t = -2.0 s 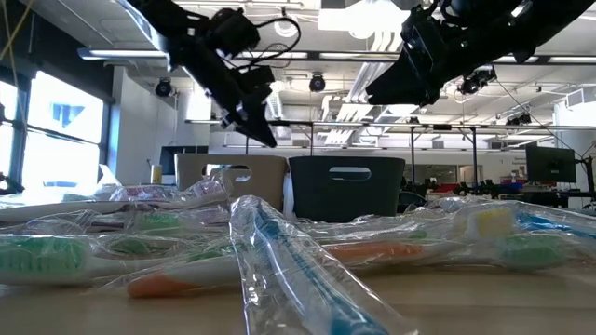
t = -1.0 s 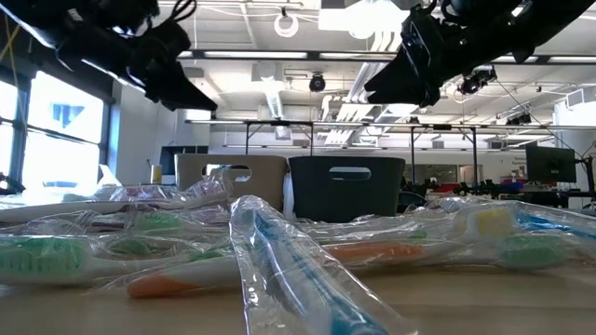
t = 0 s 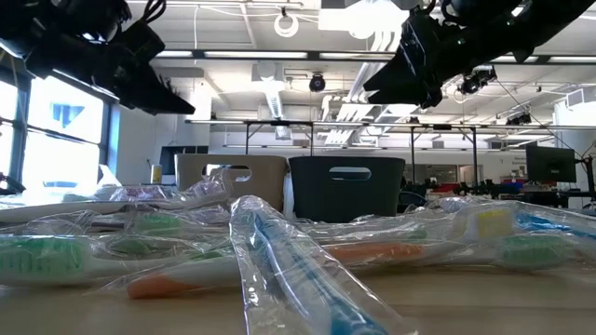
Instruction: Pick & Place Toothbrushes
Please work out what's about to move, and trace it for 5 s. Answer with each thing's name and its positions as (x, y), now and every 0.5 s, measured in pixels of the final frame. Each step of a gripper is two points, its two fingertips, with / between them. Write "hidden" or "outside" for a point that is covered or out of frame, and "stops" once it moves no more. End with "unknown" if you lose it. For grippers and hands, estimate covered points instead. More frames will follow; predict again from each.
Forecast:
robot's right gripper: (364, 89)/(369, 101) (365, 92)/(370, 103) (366, 93)/(370, 104) (366, 93)/(370, 104) (366, 93)/(370, 104) (366, 93)/(370, 104) (366, 93)/(370, 104) (361, 81)/(366, 94) (364, 81)/(371, 93) (406, 135)/(414, 146) (427, 142)/(436, 160)

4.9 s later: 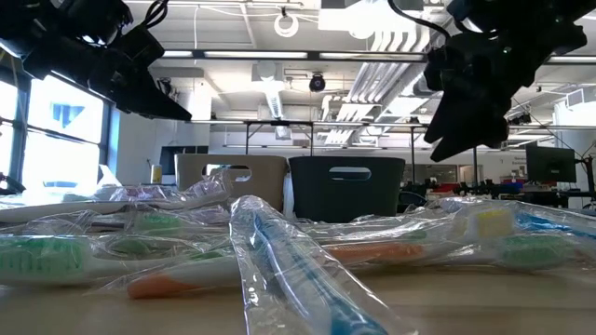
pink wrapped toothbrush: hidden hidden hidden hidden hidden (471, 173) (435, 132) (398, 91) (364, 66) (332, 65) (301, 66)
robot's left gripper: (190, 117)/(190, 117) (190, 117)/(190, 117) (191, 117)/(190, 117) (191, 117)/(190, 117) (191, 117)/(190, 117) (191, 117)/(190, 117) (205, 88)/(205, 88) (210, 83)/(210, 82) (214, 76)/(215, 75) (228, 63)/(231, 56) (262, 57)/(264, 49)
robot's right gripper: (427, 142)/(434, 160) (454, 164)/(468, 179) (483, 219)/(501, 227) (493, 236)/(505, 239) (492, 227)/(493, 227) (464, 168)/(465, 169) (427, 136)/(428, 136) (383, 88)/(384, 89) (359, 66)/(360, 67) (328, 68)/(328, 68) (294, 67)/(294, 67)

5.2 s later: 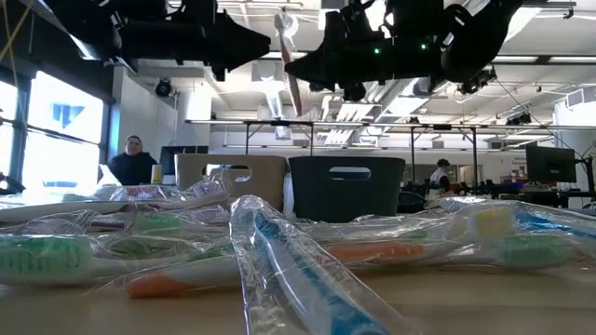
pink wrapped toothbrush: (289, 67) (289, 73) (289, 75) (287, 82) (268, 102) (253, 131) (247, 161) (245, 180) hidden hidden hidden
robot's left gripper: (272, 50)/(273, 42) (286, 53)/(286, 43) (287, 50)/(287, 45) (286, 52)/(286, 52) (266, 75)/(266, 75) (244, 101)/(244, 101) (249, 141)/(250, 141) (247, 158)/(248, 157) (242, 167)/(246, 162) (250, 160)/(258, 151) (265, 160)/(272, 152)
robot's right gripper: (287, 67)/(287, 67) (287, 76)/(288, 76) (288, 81)/(289, 81) (287, 84)/(290, 87) (307, 89)/(327, 93) (312, 89)/(335, 94) (312, 87)/(334, 93) (314, 94)/(336, 96) (308, 100)/(328, 102) (311, 114)/(329, 117) (311, 114)/(329, 117)

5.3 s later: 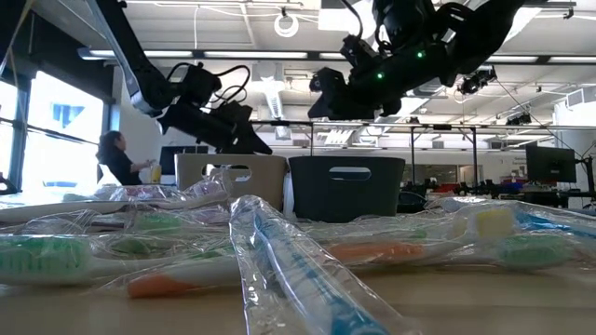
robot's left gripper: (264, 161)/(271, 153) (261, 167)/(269, 158) (260, 163)/(267, 154) (247, 150)/(253, 141) (253, 141)/(257, 131) (260, 137)/(262, 125) (263, 131)/(263, 118) (265, 113)/(262, 97) (260, 79)/(252, 59) (245, 63)/(228, 37) (230, 74)/(213, 51)
robot's right gripper: (311, 115)/(330, 118) (313, 121)/(331, 122) (312, 120)/(331, 122) (314, 125)/(333, 126) (316, 130)/(335, 131) (318, 131)/(336, 131) (318, 114)/(335, 116) (319, 105)/(338, 113) (319, 89)/(338, 105) (327, 64)/(342, 94) (370, 99)/(376, 138)

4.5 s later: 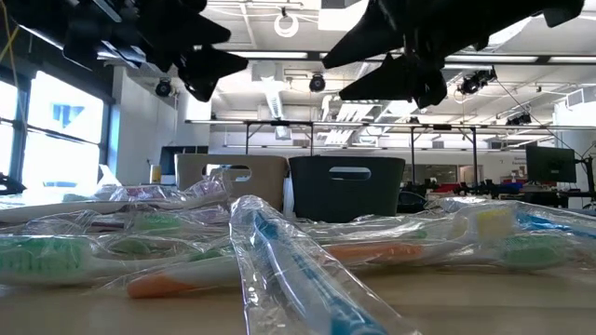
robot's left gripper: (245, 63)/(228, 37) (230, 74)/(213, 51) (234, 61)/(220, 41) outside outside outside (209, 5)/outside (205, 27)/(195, 1) (207, 41)/(199, 16) (211, 70)/(203, 50) (213, 77)/(206, 57)
robot's right gripper: (327, 64)/(342, 94) (370, 99)/(376, 138) (393, 119)/(391, 155) (340, 130)/(345, 147) (327, 129)/(333, 140) (339, 120)/(337, 135) (368, 111)/(369, 145) (418, 171)/(431, 193) (431, 189)/(448, 203) (447, 196)/(471, 216) (444, 208)/(470, 226)

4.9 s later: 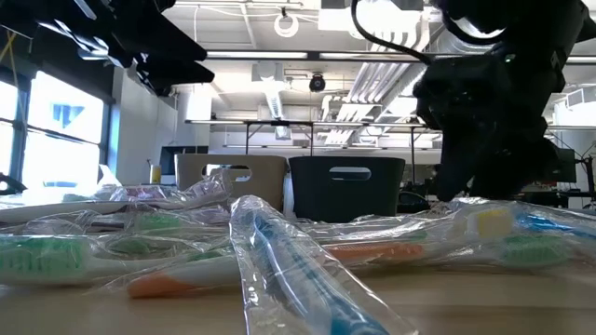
blue wrapped toothbrush: (533, 220) (535, 220) (535, 208) (500, 102) (424, 42) (406, 30) (393, 19) (385, 9) (382, 3) (388, 2) (393, 0)
robot's left gripper: (213, 77)/(206, 57) (213, 78)/(206, 58) (213, 78)/(206, 58) (214, 76)/(207, 55) (230, 27)/outside (243, 18)/outside outside outside outside outside outside
robot's right gripper: (442, 203)/(468, 222) (438, 214)/(451, 223) (430, 196)/(430, 196) (395, 31)/(395, 32) outside outside outside outside outside outside outside

